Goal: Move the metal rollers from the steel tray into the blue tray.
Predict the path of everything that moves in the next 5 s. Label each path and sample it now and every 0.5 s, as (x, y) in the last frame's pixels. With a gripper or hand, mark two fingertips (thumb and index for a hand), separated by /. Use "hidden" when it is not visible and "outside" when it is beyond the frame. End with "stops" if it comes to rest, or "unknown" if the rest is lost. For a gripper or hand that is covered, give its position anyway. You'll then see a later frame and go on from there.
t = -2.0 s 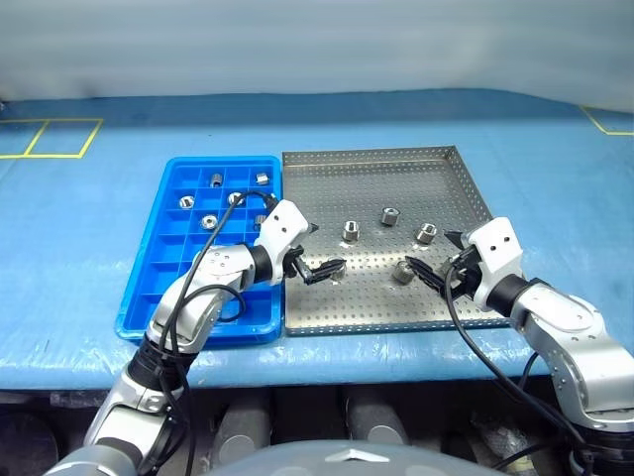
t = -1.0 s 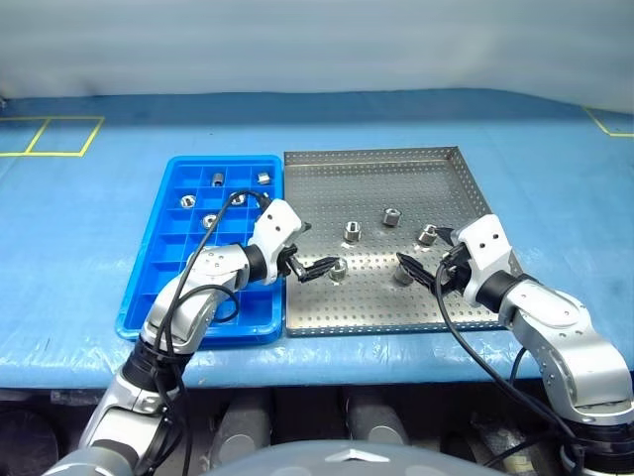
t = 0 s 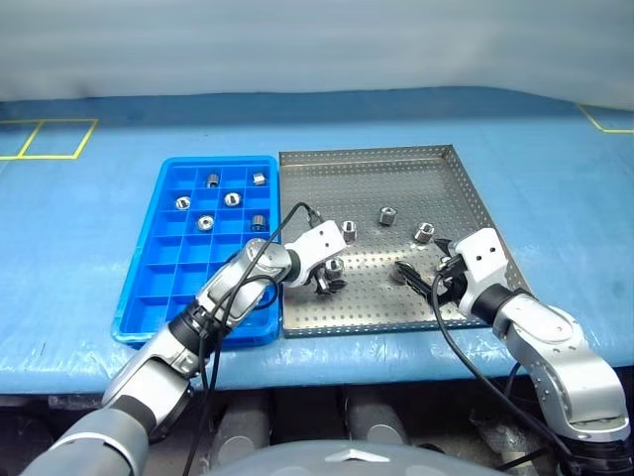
metal roller: (334, 268) (334, 262) (322, 247) (275, 220) hidden hidden (188, 237) (172, 243) stops
metal roller: (349, 231) (349, 231) (352, 231) (358, 233) (377, 235) (380, 236) (371, 235) (354, 232) stops
metal roller: (387, 216) (388, 216) (391, 217) (398, 220) (419, 227) (422, 228) (410, 223) (392, 218) stops
left gripper: (327, 252)/(348, 284) (329, 251)/(347, 273) (316, 239)/(336, 256) (258, 213)/(281, 228) (203, 222)/(229, 230) (179, 219)/(235, 221) (271, 203)/(322, 219) (342, 218)/(367, 242) (343, 224)/(363, 247) (345, 226)/(358, 244) (345, 221)/(360, 237)
right gripper: (395, 263)/(433, 240) (387, 262)/(424, 238) (374, 264)/(407, 239) (344, 270)/(371, 238) (327, 277)/(349, 241) (326, 275)/(349, 240) (342, 277)/(368, 244) (357, 282)/(387, 251) (356, 283)/(387, 253) (360, 290)/(391, 262) (360, 290)/(391, 263)

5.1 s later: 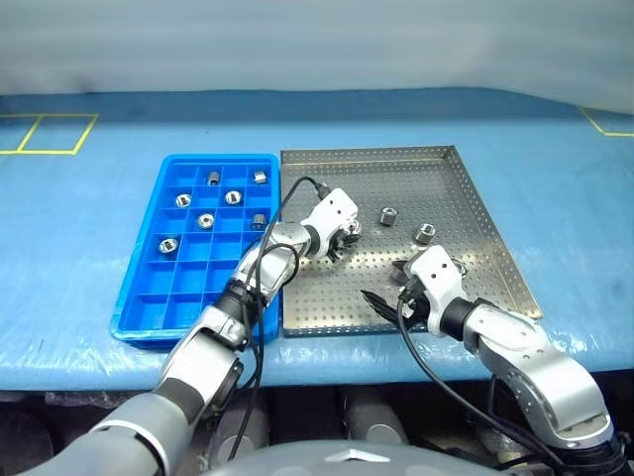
metal roller: (169, 245) (183, 238) (211, 227) (234, 218) (243, 216) (217, 222) (208, 230) (195, 234) (179, 242) (161, 252) (163, 250)
metal roller: (352, 228) (293, 215) hidden hidden hidden (189, 282) hidden hidden (163, 311) (148, 323) (150, 321)
metal roller: (402, 273) hidden hidden hidden hidden hidden hidden hidden (408, 276) (387, 263) (360, 251)
metal roller: (388, 216) (402, 221) (432, 234) (457, 246) (467, 251) (441, 237) hidden (411, 225) (396, 220) (378, 215) (380, 215)
metal roller: (454, 271) (468, 279) hidden hidden hidden hidden hidden hidden hidden (443, 268) hidden
left gripper: (345, 220)/(361, 236) (283, 208)/(308, 222) (234, 226)/(269, 241) (203, 236)/(254, 249) (199, 238)/(258, 252) (254, 249)/(300, 275) (258, 246)/(300, 272) (292, 222)/(329, 248) (368, 238)/(391, 265) (379, 248)/(401, 279) (354, 230)/(377, 255)
right gripper: (360, 290)/(391, 263) (343, 282)/(369, 252) (334, 282)/(356, 249) (328, 282)/(348, 247) (330, 281)/(350, 245) (344, 269)/(369, 232) (349, 268)/(377, 233) (362, 270)/(394, 239) (389, 294)/(423, 266) (402, 304)/(438, 279) (395, 298)/(431, 273)
white-gloved hand: outside (627, 375)/(622, 360) outside outside outside (577, 260)/(565, 247) (601, 298)/(582, 284) (576, 286)/(558, 273) (493, 217)/(473, 200) (420, 278)/(410, 252) (508, 298)/(496, 274)

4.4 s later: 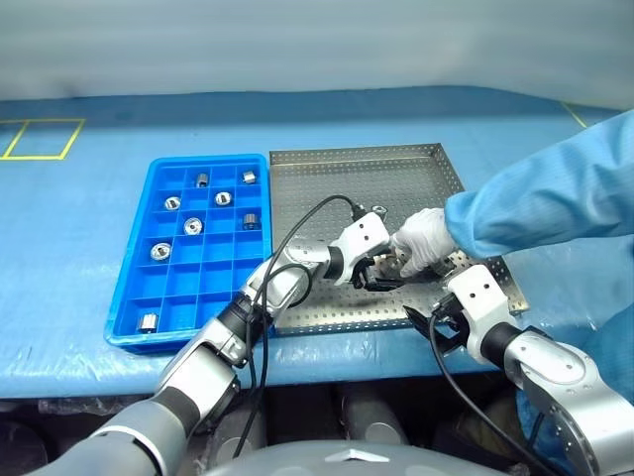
metal roller: (160, 252) (163, 251) (165, 249) (165, 249) (165, 249) (167, 248) (179, 242) (199, 234) hidden hidden (187, 239)
metal roller: (148, 323) (150, 321) (152, 319) (153, 318) (153, 318) (154, 317) (163, 309) hidden hidden hidden (170, 305)
metal roller: (392, 265) (365, 254) (338, 242) (327, 240) (327, 241) (336, 239) (290, 242) hidden hidden hidden hidden
metal roller: (377, 215) (379, 215) (382, 215) (382, 215) (382, 215) (384, 215) (396, 219) (416, 226) (417, 227) (419, 227) hidden
metal roller: (443, 268) hidden hidden hidden hidden hidden (460, 277) (477, 286) (478, 286) (479, 288) hidden
left gripper: (384, 252)/(405, 284) (359, 234)/(382, 260) (333, 216)/(359, 236) (324, 220)/(348, 238) (325, 228)/(345, 242) (337, 228)/(359, 240) (288, 225)/(310, 231) (240, 229)/(263, 241) (218, 232)/(257, 244) (199, 227)/(260, 239) (333, 213)/(366, 252)
right gripper: (403, 305)/(439, 280) (397, 300)/(433, 274) (390, 294)/(426, 269) (384, 291)/(420, 267) (382, 289)/(418, 266) (375, 288)/(411, 263) (333, 289)/(358, 255) (329, 287)/(352, 253) (333, 284)/(356, 252) (335, 282)/(360, 250) (369, 224)/(406, 209)
white-gloved hand: (402, 274)/(392, 248) (491, 294)/(479, 270) (579, 314)/(565, 292) (614, 333)/(603, 319) (613, 333)/(602, 317) (613, 335)/(602, 318) (627, 354)/(616, 334) outside outside outside (614, 339)/(596, 317)

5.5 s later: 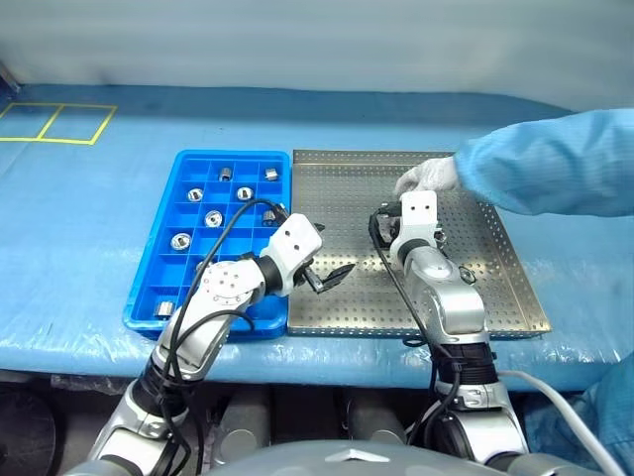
metal roller: (179, 242) (179, 242) (179, 242) (179, 242) (179, 242) (179, 242) (179, 242) (179, 242) (179, 242) hidden (215, 228)
metal roller: hidden hidden (347, 255) (347, 253) (358, 257) (360, 255) (358, 249) (359, 245) (352, 233) (309, 214) (289, 219)
metal roller: (463, 277) (463, 277) (463, 277) (463, 277) (463, 277) (463, 277) (463, 277) (463, 277) (463, 277) (476, 288) (494, 303)
left gripper: (325, 227)/(356, 264) (323, 226)/(353, 264) (307, 224)/(338, 260) (293, 225)/(323, 260) (292, 234)/(322, 269) (293, 237)/(323, 271) (293, 238)/(323, 272) (291, 238)/(322, 272) (288, 238)/(319, 273) (229, 232)/(280, 255) (207, 240)/(265, 259)
right gripper: (371, 218)/(410, 205) (367, 223)/(406, 209) (348, 239)/(384, 222) (321, 252)/(353, 233) (320, 254)/(353, 236) (325, 250)/(355, 232) (331, 242)/(358, 228) (341, 238)/(361, 229) (337, 229)/(357, 219) (293, 215)/(315, 202) (274, 214)/(295, 199)
white-gloved hand: (412, 202)/(395, 195) (346, 218)/(336, 211) (451, 257)/(433, 246) (609, 297)/(589, 277) (622, 349)/(608, 328) (623, 359)/(611, 338) (622, 358)/(609, 337) (622, 358)/(609, 337) (622, 358)/(609, 337) (631, 371)/(624, 354) outside

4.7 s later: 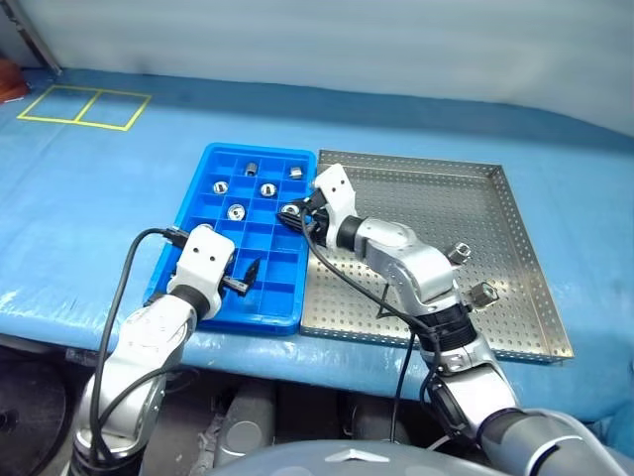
metal roller: (205, 231) (222, 226) (235, 221) (209, 230) (176, 243) (176, 243) (176, 243) (182, 240) (206, 230) (214, 227) (223, 224)
metal roller: hidden hidden (253, 249) hidden (200, 270) (201, 269) (200, 269) (198, 270) hidden hidden hidden
metal roller: (290, 212) (287, 224) (287, 234) hidden hidden hidden (346, 261) (351, 264) hidden hidden hidden
metal roller: (483, 295) (500, 309) (514, 321) hidden (457, 278) (457, 281) (439, 269) (377, 242) (298, 223) (285, 230) (272, 237)
left gripper: (202, 238)/(260, 258) (210, 241)/(268, 260) (235, 236)/(291, 257) (299, 225)/(345, 255) (335, 231)/(373, 266) (335, 233)/(368, 268) (324, 232)/(356, 267) (281, 235)/(320, 266) (218, 246)/(271, 270) (221, 248)/(275, 271) (224, 250)/(279, 273)
right gripper: (275, 215)/(296, 201) (273, 213)/(294, 198) (296, 214)/(317, 198) (385, 240)/(412, 227) (439, 271)/(471, 263) (441, 277)/(468, 269) (424, 270)/(448, 257) (364, 248)/(387, 230) (287, 232)/(309, 214) (280, 231)/(304, 212) (273, 229)/(298, 210)
white-gloved hand: outside outside outside (359, 190)/(334, 179) (262, 250)/(246, 239) (383, 221)/(368, 207) (449, 182)/(436, 164) outside outside outside outside

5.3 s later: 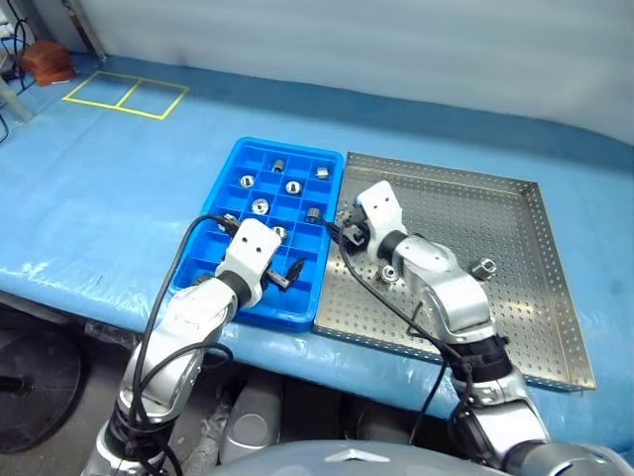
metal roller: (228, 223) (200, 232) (192, 235) (192, 235) (194, 234) (213, 227) (232, 221) (236, 220) (195, 235) (182, 239) (182, 239)
metal roller: hidden (179, 296) (172, 300) (172, 300) (174, 299) hidden hidden hidden (175, 299) (164, 306) (164, 306)
metal roller: hidden (221, 259) (213, 262) (214, 262) (216, 261) (233, 255) (249, 250) hidden (217, 262) (205, 266) (206, 266)
metal roller: (389, 274) (365, 267) (353, 261) (356, 256) (324, 242) (267, 262) (266, 287) (265, 293) hidden hidden hidden
metal roller: (277, 235) (254, 239) (248, 242) (248, 242) (250, 241) (268, 238) (284, 236) (287, 235) (252, 242) (240, 244) (241, 244)
left gripper: (252, 233)/(304, 258) (288, 233)/(329, 265) (289, 235)/(327, 268) (279, 238)/(318, 269) (258, 242)/(302, 271) (205, 256)/(257, 281) (205, 259)/(257, 283) (248, 247)/(300, 275) (326, 221)/(362, 253) (335, 228)/(369, 260) (330, 232)/(363, 264)
right gripper: (322, 221)/(347, 204) (362, 248)/(392, 236) (344, 263)/(369, 249) (347, 263)/(369, 249) (314, 252)/(337, 237) (258, 276)/(279, 254) (255, 293)/(274, 262) (315, 231)/(344, 209) (401, 236)/(440, 224) (421, 246)/(462, 238) (427, 249)/(459, 242)

